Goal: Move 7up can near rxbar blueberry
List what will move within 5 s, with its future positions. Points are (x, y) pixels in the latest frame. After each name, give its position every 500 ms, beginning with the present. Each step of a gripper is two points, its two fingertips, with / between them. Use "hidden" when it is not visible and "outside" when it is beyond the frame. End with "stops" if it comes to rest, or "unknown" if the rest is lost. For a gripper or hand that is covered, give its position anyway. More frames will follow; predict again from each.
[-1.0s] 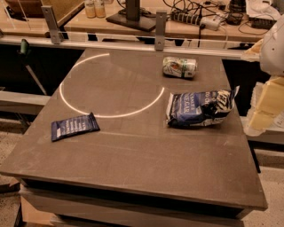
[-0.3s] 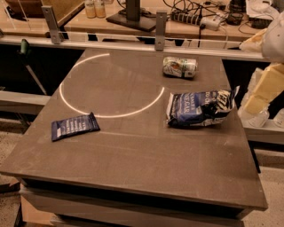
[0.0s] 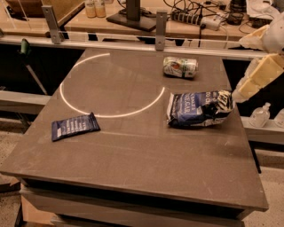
white and green 7up can: (180, 68) (180, 68) (180, 68) (180, 68) (180, 68) (180, 68) (180, 68) (178, 68) (173, 69) (164, 68) (163, 67)
robot gripper: (236, 99)/(240, 42) (227, 91)/(234, 42) (220, 86)/(230, 43) (212, 81)/(225, 42) (200, 73)/(215, 36) (187, 77)/(200, 42) (178, 81)/(189, 48) (174, 79)/(181, 55) (171, 71)/(171, 60) (162, 71)/(162, 58) (161, 70)/(161, 57)

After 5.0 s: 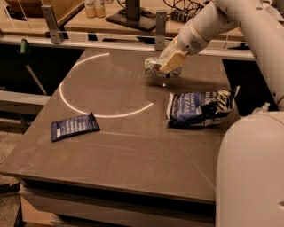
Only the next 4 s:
white and green 7up can: (163, 67) (154, 70) (141, 79) (127, 92) (118, 100) (113, 104) stops
robot gripper: (161, 70)/(161, 57) (153, 73)/(152, 59) (140, 82)/(138, 68) (126, 95)/(125, 79) (117, 103)/(115, 87) (112, 108)/(111, 90) (111, 114)/(110, 90) (126, 104)/(130, 70) (141, 94)/(150, 49)

